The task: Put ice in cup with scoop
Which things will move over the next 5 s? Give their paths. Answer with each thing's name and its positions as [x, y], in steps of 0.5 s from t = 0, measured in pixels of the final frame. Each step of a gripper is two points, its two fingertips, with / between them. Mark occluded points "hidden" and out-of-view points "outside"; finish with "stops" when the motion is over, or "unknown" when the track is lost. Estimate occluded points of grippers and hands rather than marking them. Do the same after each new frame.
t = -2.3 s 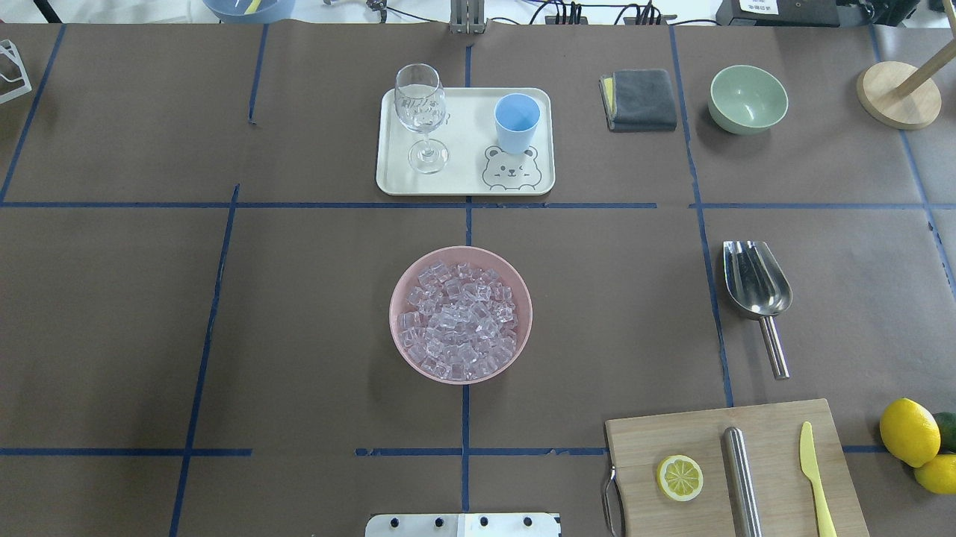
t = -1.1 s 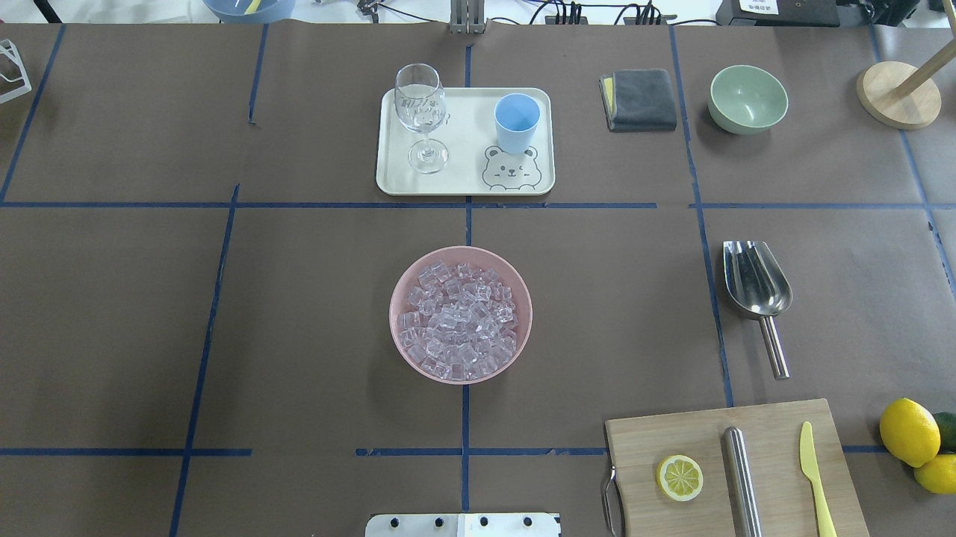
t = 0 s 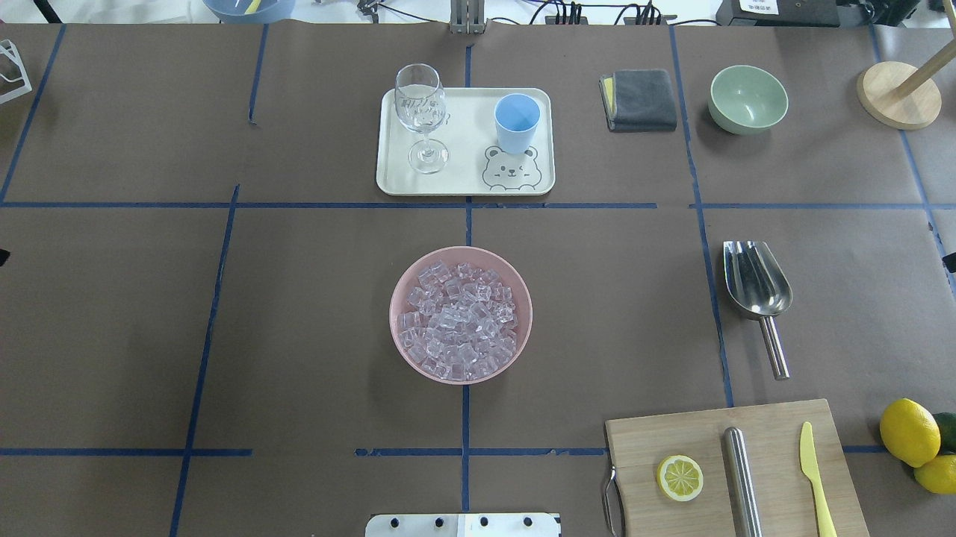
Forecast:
metal scoop: [757, 292] [757, 292] [757, 292] [757, 292] [757, 292] [753, 293] [744, 290] [726, 279] [690, 272] [613, 265] [542, 265]
robot's left gripper: outside [107, 240]/[118, 284] [230, 235]/[235, 284] [262, 232]/[269, 283] [265, 233]/[271, 284] [266, 235]/[272, 285] [284, 231]/[292, 283] [315, 273]/[319, 325] [345, 286]/[349, 337] [358, 285]/[363, 335] [361, 284]/[366, 334]
robot's right gripper: [947, 267]/outside [847, 286]/[900, 283] [765, 331]/[821, 333] [740, 362]/[797, 360] [744, 358]/[797, 357] [750, 356]/[778, 356] [749, 359]/[761, 358] [746, 351]/[758, 346] [716, 339]/[727, 331] [639, 332]/[650, 322] [583, 333]/[596, 323]

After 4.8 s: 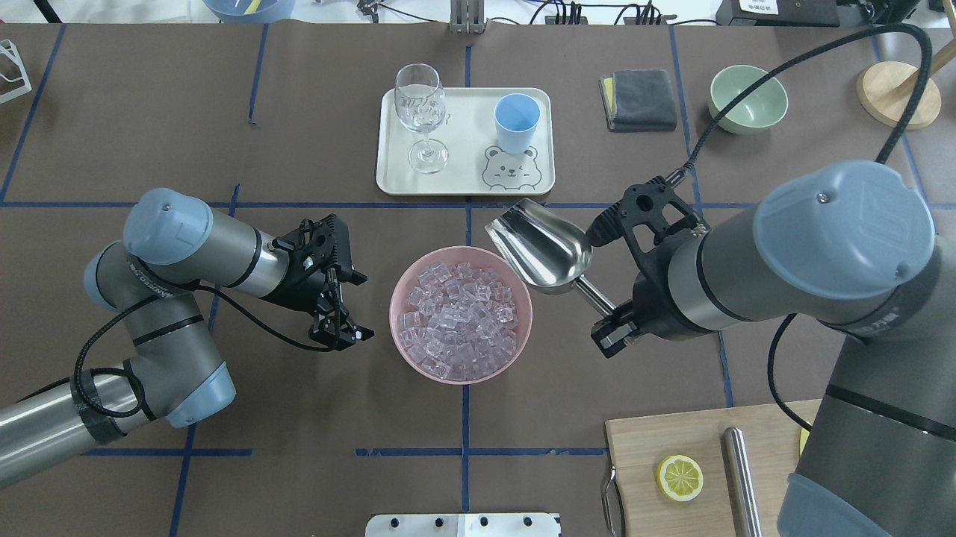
metal scoop: [551, 260] [535, 275] [542, 301] [539, 319] hidden hidden hidden hidden [516, 315] [521, 321] [511, 329]
robot's right gripper: [596, 330]/[609, 321] [586, 348]/[599, 337] [613, 364]/[623, 349] [614, 357]/[624, 341] [613, 346]/[622, 329] [607, 346]/[615, 329] [597, 346]/[604, 330] [573, 340]/[580, 324] [563, 336]/[569, 321] [580, 341]/[583, 326] [582, 351]/[585, 337]

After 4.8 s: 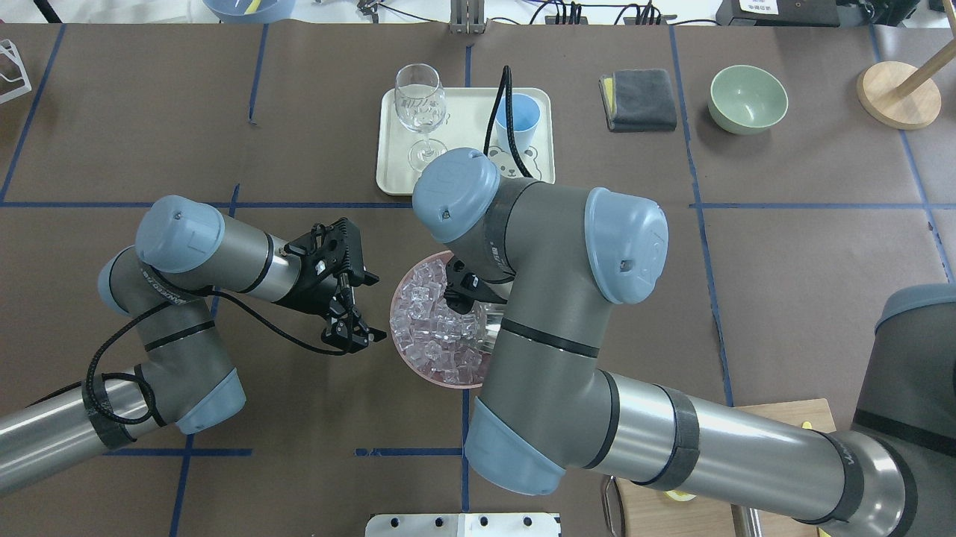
metal scoop: [515, 327] [506, 332] [505, 332] [501, 326] [490, 317] [484, 312] [488, 314] [491, 315] [494, 316] [502, 297] [512, 273]
portion of clear ice cubes: [456, 321] [456, 322] [460, 322] [460, 318] [453, 309] [451, 304] [457, 305] [464, 306] [471, 307] [482, 287] [494, 261]
robot's right gripper: [581, 348]/[584, 334] [589, 353]/[592, 339] [593, 357]/[596, 344] [586, 358]/[589, 346] [571, 353]/[574, 340] [566, 352]/[570, 339] [567, 354]/[570, 341] [563, 359]/[567, 346] [572, 360]/[575, 347] [577, 358]/[581, 346] [574, 348]/[579, 336]

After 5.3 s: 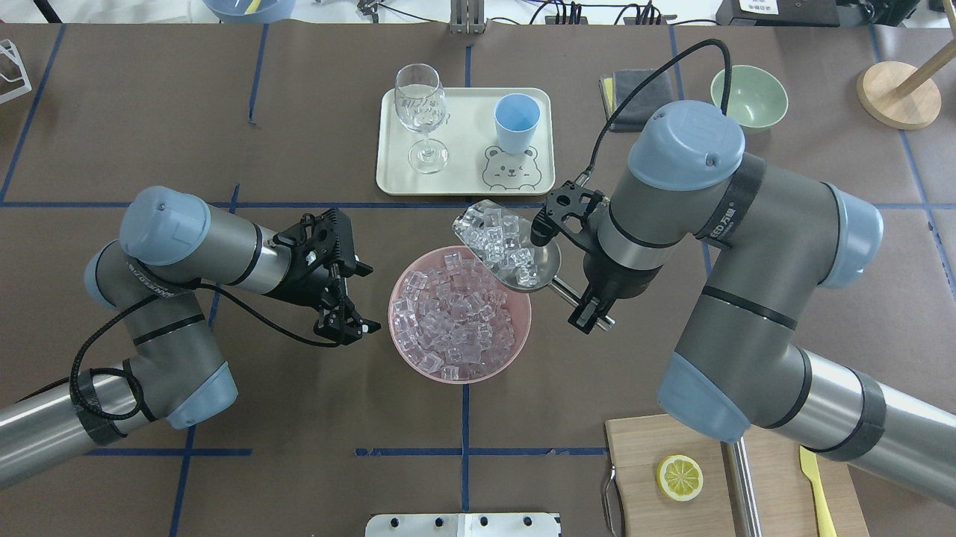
metal scoop: [518, 257] [544, 206] [541, 174] [536, 144] [539, 140] [544, 132] [552, 124] hidden hidden hidden hidden
portion of clear ice cubes: [502, 243] [527, 190] [529, 159] [530, 130] [533, 127] [537, 122] [542, 117] hidden hidden hidden hidden
robot's right gripper: [581, 327]/[589, 316] [595, 287]/[605, 278] [578, 245]/[590, 238] [568, 223]/[580, 218] [571, 217]/[583, 212] [580, 205]/[592, 200] [601, 200]/[612, 193] [606, 192]/[617, 184] [614, 189]/[626, 181] [621, 183]/[632, 174] [624, 176]/[635, 167]

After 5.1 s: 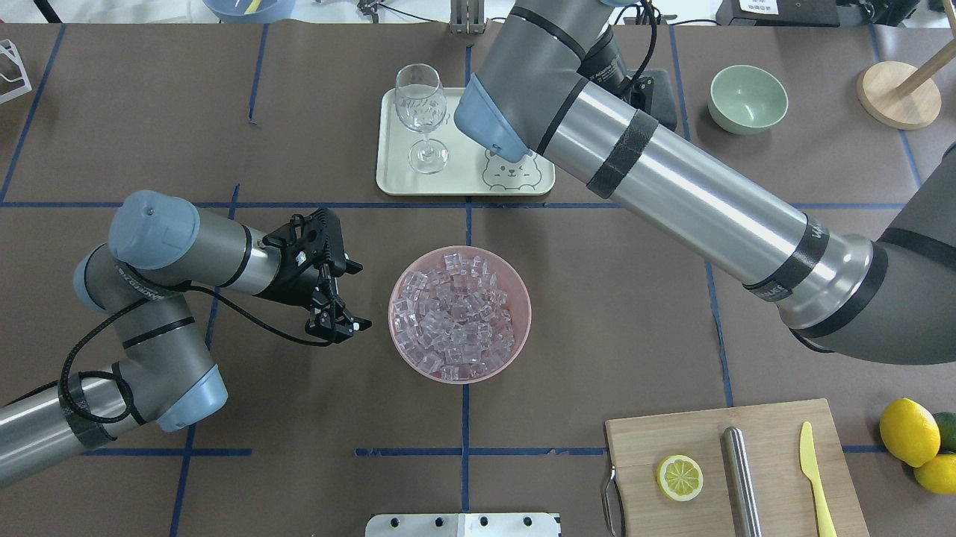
metal scoop: hidden hidden hidden hidden [721, 185] [765, 222] [793, 257] [774, 286] [763, 291] stops
robot's left gripper: [357, 273]/[364, 324] [357, 272]/[364, 323] [359, 275]/[365, 327] [348, 276]/[352, 327] [312, 254]/[318, 302] [215, 219]/[228, 260] [115, 222]/[135, 260] [68, 235]/[90, 273] [67, 236]/[89, 274] [63, 235]/[86, 273] [7, 224]/[37, 258]
robot's right gripper: [624, 176]/[635, 166] [625, 172]/[636, 162] [642, 186]/[654, 176] [688, 224]/[701, 217] [752, 270]/[766, 266] [789, 302]/[803, 301] [786, 339]/[799, 339] [772, 366]/[785, 365] [760, 373]/[778, 372] [745, 365]/[799, 363] [784, 327]/[842, 329]

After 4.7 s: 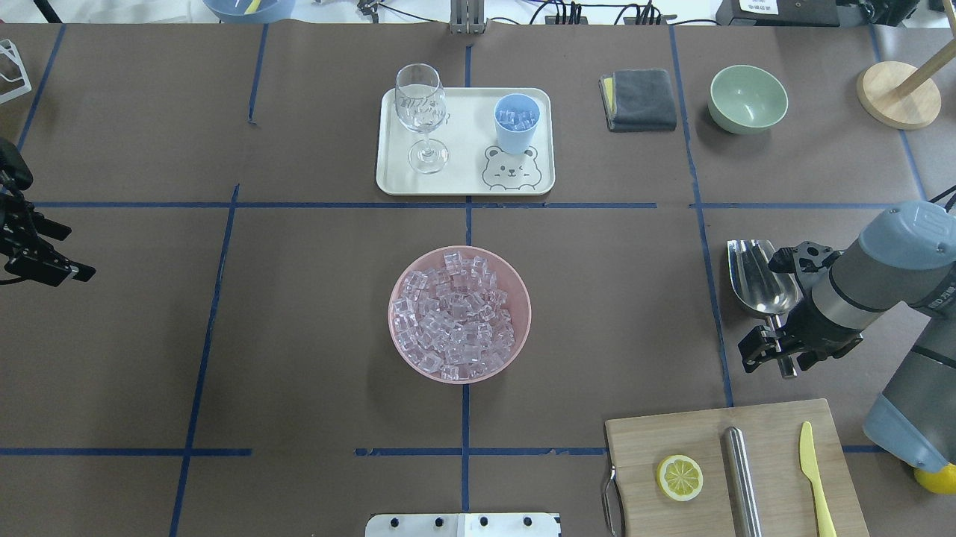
robot's left gripper: [54, 232]/[78, 269] outside/[8, 252] outside outside outside outside outside outside outside outside outside
robot's right gripper: [750, 357]/[805, 356] [804, 308]/[863, 312] [901, 263]/outside outside outside outside outside outside outside outside outside

